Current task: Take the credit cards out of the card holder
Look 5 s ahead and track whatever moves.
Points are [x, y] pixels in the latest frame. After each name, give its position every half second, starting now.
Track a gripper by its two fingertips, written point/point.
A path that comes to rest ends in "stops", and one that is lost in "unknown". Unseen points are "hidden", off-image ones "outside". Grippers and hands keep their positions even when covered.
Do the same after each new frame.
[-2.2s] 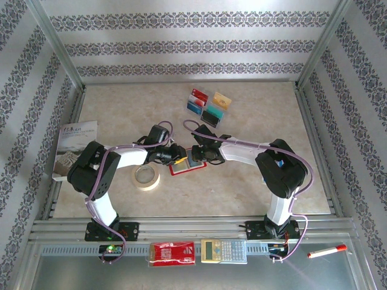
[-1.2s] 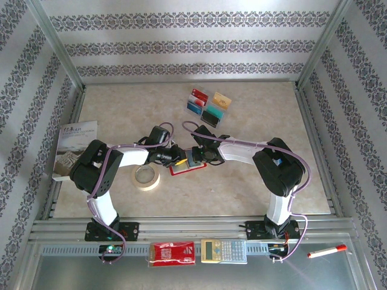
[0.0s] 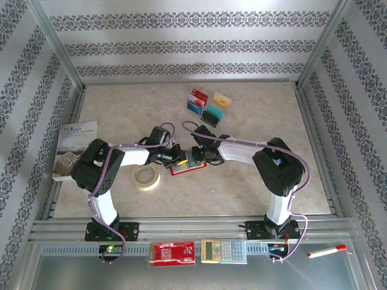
blue credit card: [193, 158] [192, 158] [190, 158] [189, 159] [184, 159] [175, 149] [176, 134] [179, 126] [180, 126] [187, 119] [195, 100]
robot's left gripper: [187, 160]/[187, 160] [182, 161]/[182, 161] [182, 161]/[182, 161] [183, 161]/[185, 160] [182, 160]/[182, 160] [170, 153]/[170, 153] [174, 135]/[174, 135] [176, 129]/[176, 129] [173, 132]/[175, 129] [150, 149]/[163, 142] [139, 143]/[157, 136]
robot's right gripper: [196, 158]/[200, 158] [195, 157]/[199, 157] [192, 159]/[196, 159] [191, 159]/[194, 159] [191, 159]/[194, 159] [191, 147]/[197, 148] [190, 136]/[196, 140] [184, 128]/[186, 130] [185, 128]/[185, 128] [192, 122]/[192, 122] [200, 100]/[200, 100]

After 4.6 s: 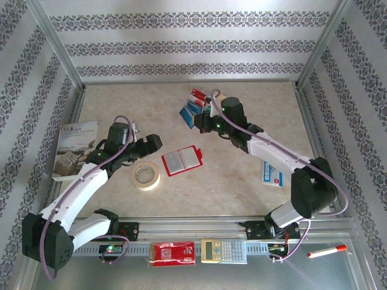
blue credit card: [189, 117] [197, 96] [194, 107] [192, 107] [193, 108] stops
robot's left gripper: [146, 149]/[160, 143] [140, 143]/[157, 135] [142, 141]/[159, 133] [143, 141]/[160, 133] [144, 142]/[160, 134] [143, 142]/[160, 133] [142, 143]/[159, 134] [144, 147]/[159, 138] [144, 147]/[158, 137] [145, 148]/[159, 138] [150, 152]/[160, 145]
robot's right gripper: [193, 119]/[193, 118] [201, 99]/[201, 99] [196, 103]/[196, 103] [195, 106]/[195, 105] [196, 106]/[197, 104] [199, 104]/[201, 102] [200, 101]/[208, 98] [186, 147]/[197, 144] [181, 164]/[194, 159] [178, 165]/[191, 160] [182, 165]/[192, 160]

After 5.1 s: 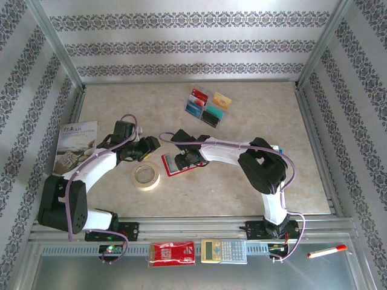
robot's left gripper: [151, 152]/[160, 146] [160, 158]/[165, 155] [167, 162]/[172, 159] [170, 163]/[174, 160] [174, 158]/[177, 156] [186, 155]/[191, 151] [182, 154]/[189, 150] [161, 150]/[168, 145] [155, 153]/[162, 147] [157, 156]/[164, 150] [159, 157]/[165, 152]
robot's right gripper: [182, 164]/[192, 160] [183, 164]/[191, 160] [183, 164]/[191, 160] [183, 163]/[191, 160] [185, 156]/[193, 155] [192, 144]/[201, 144] [192, 146]/[201, 145] [179, 155]/[188, 153] [181, 163]/[190, 160] stops

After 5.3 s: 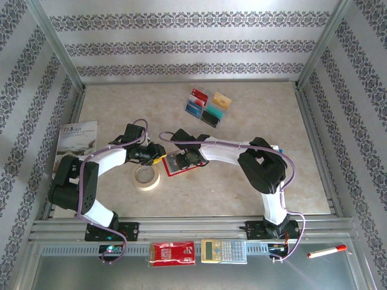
robot's left gripper: [162, 158]/[166, 155] [164, 159]/[168, 155] [166, 159]/[170, 156] [170, 160]/[172, 158] [173, 155]/[176, 153] [173, 157]/[176, 155] [173, 156]/[175, 155] [174, 155]/[174, 155] [182, 157]/[184, 156] [187, 159]/[190, 157] [176, 158]/[180, 157]
robot's right gripper: [183, 164]/[190, 161] [183, 164]/[190, 161] [183, 164]/[190, 161] [182, 164]/[190, 162] [182, 167]/[191, 166] [184, 157]/[192, 157] [184, 158]/[190, 159] [186, 161]/[190, 162] [190, 159]/[194, 160] [195, 157]/[198, 158] [192, 159]/[195, 160]

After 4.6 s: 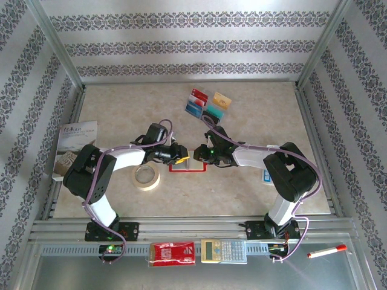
black credit card: [180, 160] [181, 159] [180, 160] [180, 160] [180, 160] [181, 160] [185, 159] [185, 159] [188, 156] [204, 140] [216, 119]
robot's left gripper: [187, 158]/[190, 156] [173, 159]/[177, 157] [175, 158]/[176, 158] [174, 161]/[175, 161] [174, 161]/[175, 161] [174, 161]/[175, 161] [173, 157]/[175, 157] [177, 161]/[178, 161] [177, 162]/[178, 161] [175, 155]/[179, 154] [156, 141]/[170, 138]
robot's right gripper: [195, 157]/[198, 158] [189, 159]/[192, 160] [186, 160]/[189, 161] [186, 161]/[188, 162] [186, 161]/[188, 161] [187, 161]/[187, 161] [192, 160]/[192, 160] [190, 159]/[191, 159] [186, 158]/[187, 158] [205, 139]/[205, 139] [224, 120]/[224, 120]

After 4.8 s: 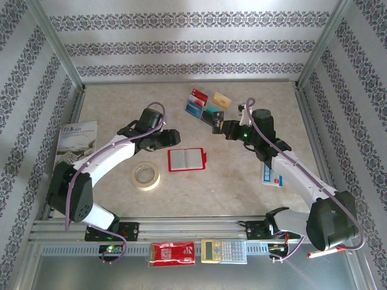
black credit card: [218, 123] [213, 112] [209, 102] [206, 104] [209, 114] [209, 117] hidden hidden hidden [210, 118] [210, 118]
robot's left gripper: [167, 142]/[178, 140] [141, 144]/[159, 137] [143, 146]/[160, 137] [143, 145]/[160, 137] [143, 146]/[160, 138] [144, 147]/[161, 139] [145, 147]/[161, 139] [145, 147]/[162, 139] [146, 150]/[161, 143] [151, 151]/[159, 147] [155, 154]/[160, 152]
robot's right gripper: [221, 124]/[221, 124] [224, 107]/[224, 107] [215, 98]/[216, 98] [208, 105]/[208, 105] [211, 112]/[211, 111] [211, 114]/[211, 114] [210, 115]/[212, 113] [198, 123]/[204, 118] [180, 160]/[188, 157] [180, 164]/[188, 161] [184, 163]/[188, 161]

